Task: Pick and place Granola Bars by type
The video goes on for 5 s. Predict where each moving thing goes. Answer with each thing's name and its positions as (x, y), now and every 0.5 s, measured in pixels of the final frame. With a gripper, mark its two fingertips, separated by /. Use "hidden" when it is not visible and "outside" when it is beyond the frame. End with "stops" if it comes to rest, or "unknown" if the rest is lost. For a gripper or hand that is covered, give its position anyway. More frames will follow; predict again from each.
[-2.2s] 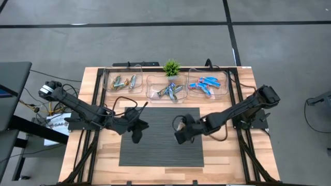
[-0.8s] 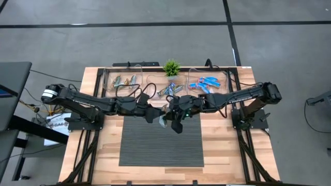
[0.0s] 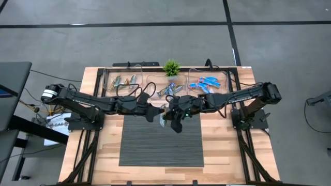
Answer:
silver-wrapped granola bar: (163, 116) (150, 102) (129, 83) (119, 84) (120, 85) (122, 84) (123, 84) hidden (123, 84) stops
robot's left gripper: (164, 111)/(164, 111) (153, 98)/(153, 98) (125, 74)/(125, 74) (117, 72)/(118, 71) (116, 73)/(121, 72) (124, 78)/(128, 77) (138, 70)/(141, 71) (149, 90)/(150, 94) (149, 96)/(149, 100) stops
robot's right gripper: (163, 118)/(164, 117) (175, 100)/(178, 96) (182, 94)/(184, 89) (177, 94)/(179, 89) (177, 96)/(179, 92) (182, 103)/(183, 99) (189, 105)/(189, 101) (192, 106)/(191, 102) (201, 107)/(200, 103) (207, 107)/(206, 104) (207, 109)/(206, 105)

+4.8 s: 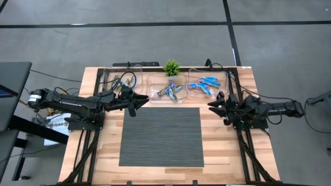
robot's left gripper: (149, 97)/(149, 100) (149, 97)/(149, 99) (149, 99)/(149, 101) (145, 115)/(144, 119) (138, 118)/(137, 123) (132, 118)/(131, 122) (129, 114)/(128, 119) (130, 112)/(129, 117) stops

